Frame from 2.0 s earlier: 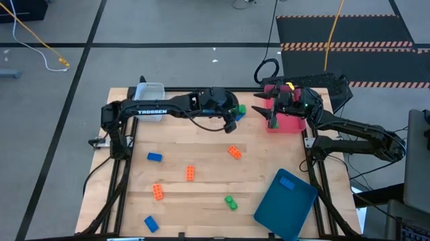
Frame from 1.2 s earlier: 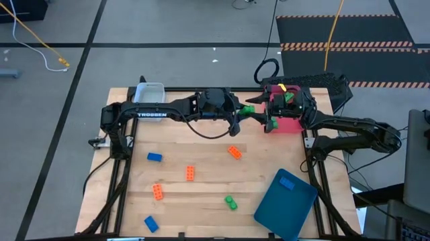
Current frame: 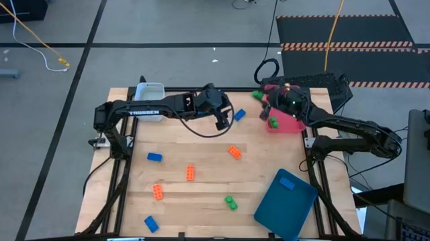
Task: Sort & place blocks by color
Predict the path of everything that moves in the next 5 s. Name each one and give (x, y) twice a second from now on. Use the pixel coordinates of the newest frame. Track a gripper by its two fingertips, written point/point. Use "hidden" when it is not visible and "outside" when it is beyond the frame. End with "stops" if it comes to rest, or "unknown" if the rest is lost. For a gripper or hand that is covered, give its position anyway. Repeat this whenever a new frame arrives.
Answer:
green block: (259, 96) (274, 92) hidden hidden hidden (278, 96) stops
robot's left gripper: (226, 100)/(230, 110) (212, 101)/(217, 109) (209, 101)/(214, 110) (227, 107)/(230, 116) (233, 109)/(236, 117) (223, 88)/(226, 98) (206, 85)/(210, 95) (201, 79)/(205, 89) stops
robot's right gripper: (255, 94)/(258, 89) (271, 89)/(278, 85) (262, 93)/(271, 85) (253, 104)/(259, 95) (250, 105)/(255, 95) (237, 115)/(241, 105) (242, 122)/(241, 112) (241, 123)/(238, 113) (238, 119)/(239, 110) (245, 131)/(246, 122) (246, 132)/(246, 121)

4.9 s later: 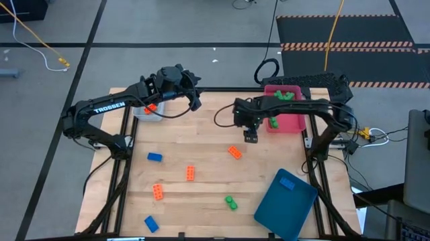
robot's left gripper: (201, 79)/(206, 88) (201, 79)/(206, 89) (201, 79)/(206, 89) (201, 79)/(206, 89) (201, 79)/(206, 88) (201, 79)/(206, 88) (204, 79)/(209, 88) (211, 86)/(215, 95) (211, 93)/(214, 102) (209, 95)/(212, 106) (204, 99)/(207, 110)
robot's right gripper: (245, 134)/(245, 124) (251, 136)/(250, 126) (253, 135)/(252, 125) (253, 137)/(253, 128) (257, 139)/(257, 134) (281, 166)/(284, 161) (287, 185)/(291, 181) (286, 190)/(294, 181) (279, 183)/(285, 175) (251, 158)/(256, 148) (236, 154)/(240, 144)

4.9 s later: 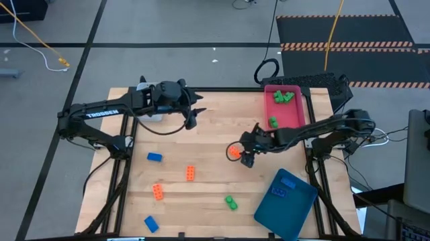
orange block: (234, 152) (234, 153) (233, 153) (233, 154) (232, 153) (232, 153) (232, 152) (231, 153) (230, 155) (228, 137) (236, 123)
robot's left gripper: (203, 98)/(206, 109) (205, 99)/(208, 109) (206, 99)/(209, 109) (215, 102)/(216, 113) (214, 102)/(216, 113) (214, 102)/(216, 113) (214, 102)/(216, 113) (214, 102)/(216, 113) (215, 101)/(217, 112) (218, 100)/(219, 112) (229, 109)/(228, 121)
robot's right gripper: (239, 154)/(243, 143) (233, 155)/(237, 145) (232, 154)/(236, 143) (234, 153)/(238, 143) (233, 156)/(238, 146) (233, 155)/(238, 145) (230, 157)/(237, 145) (228, 160)/(234, 149) (232, 158)/(234, 153) (228, 139)/(230, 134) (238, 123)/(240, 117)

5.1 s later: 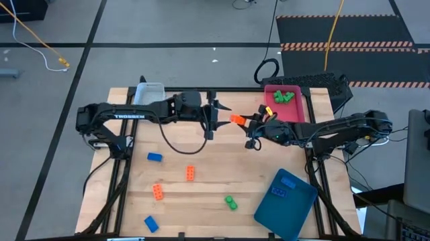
orange block: (238, 120) (236, 120) (234, 121) (234, 121) (234, 121) (232, 119) (223, 102) (204, 86) hidden (161, 80) hidden
robot's left gripper: (231, 110)/(230, 122) (234, 111)/(233, 123) (233, 116)/(232, 127) (234, 117)/(233, 128) (233, 117)/(232, 125) (233, 116)/(232, 124) (220, 96)/(223, 102) (190, 83)/(194, 88) (175, 82)/(180, 85) (165, 79)/(171, 82) (151, 85)/(157, 86)
robot's right gripper: (238, 123)/(240, 117) (236, 123)/(238, 117) (234, 123)/(236, 117) (233, 123)/(235, 117) (233, 123)/(235, 117) (233, 123)/(236, 115) (235, 121)/(240, 109) (238, 118)/(244, 107) (241, 114)/(248, 103) stops

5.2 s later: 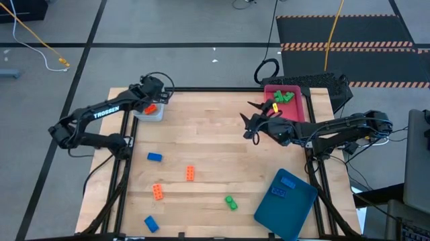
robot's left gripper: (150, 90)/(156, 91) (149, 95)/(160, 98) (174, 96)/(182, 102) (183, 127)/(187, 133) (166, 142)/(170, 148) (154, 152)/(158, 163) (148, 150)/(151, 164) (151, 151)/(154, 164) (158, 156)/(159, 164) (159, 159)/(161, 166) (175, 151)/(176, 157)
robot's right gripper: (241, 113)/(248, 102) (239, 108)/(248, 98) (240, 106)/(249, 96) (246, 105)/(255, 94) (241, 117)/(247, 105) (241, 117)/(247, 105) (241, 117)/(247, 104) (241, 117)/(248, 104) (241, 117)/(248, 104) (241, 116)/(248, 103) (241, 120)/(247, 107)

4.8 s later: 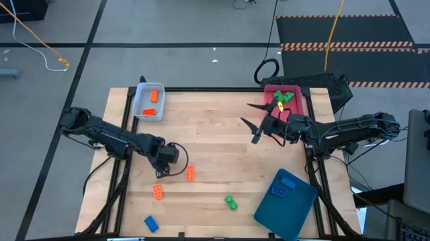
blue block: hidden hidden (224, 125) (229, 130) (232, 134) (232, 134) (232, 135) (232, 136) (247, 146) (266, 172) (281, 186)
robot's left gripper: (164, 159)/(165, 164) (194, 142)/(195, 148) (218, 122)/(219, 128) (232, 127)/(232, 134) (233, 130)/(233, 137) (233, 129)/(233, 137) (233, 131)/(233, 139) (232, 127)/(232, 138) (218, 105)/(221, 118) (215, 98)/(218, 108) (214, 92)/(217, 101)
robot's right gripper: (241, 117)/(248, 104) (240, 130)/(244, 117) (240, 135)/(243, 122) (237, 137)/(240, 123) (235, 142)/(236, 128) (234, 142)/(234, 128) (229, 141)/(230, 128) (229, 140)/(230, 134) (247, 149)/(247, 143) (270, 179)/(268, 175) (287, 194)/(287, 191)

